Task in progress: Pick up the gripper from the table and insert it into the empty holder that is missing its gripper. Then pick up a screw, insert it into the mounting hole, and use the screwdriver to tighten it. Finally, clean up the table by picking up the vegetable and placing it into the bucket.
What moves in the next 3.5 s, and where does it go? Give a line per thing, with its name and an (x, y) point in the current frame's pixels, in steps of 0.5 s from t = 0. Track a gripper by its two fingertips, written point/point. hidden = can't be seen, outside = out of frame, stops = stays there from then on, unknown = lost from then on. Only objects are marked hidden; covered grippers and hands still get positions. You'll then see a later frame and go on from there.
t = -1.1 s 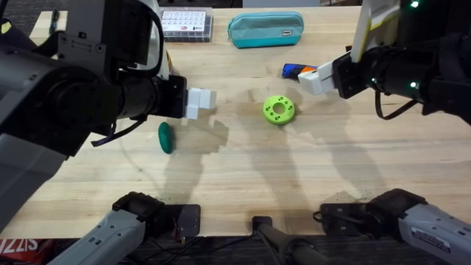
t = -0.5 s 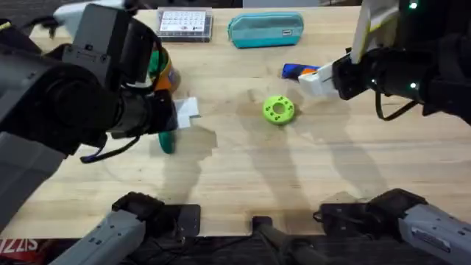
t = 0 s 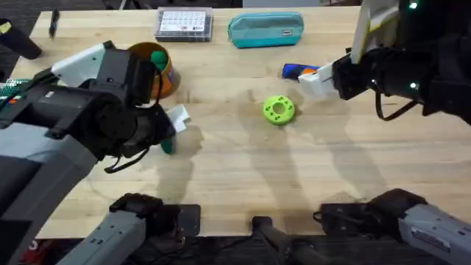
dark green toy cucumber: (166, 138) (166, 138) (167, 138) (160, 108) (147, 63) (143, 63) (141, 65) (141, 68)
left gripper: (186, 124)/(157, 130) (184, 127)/(150, 135) (180, 132)/(154, 138) (165, 104)/(152, 108) (152, 58)/(139, 63) (149, 58)/(136, 64) (155, 56)/(122, 68) (166, 51)/(103, 75)

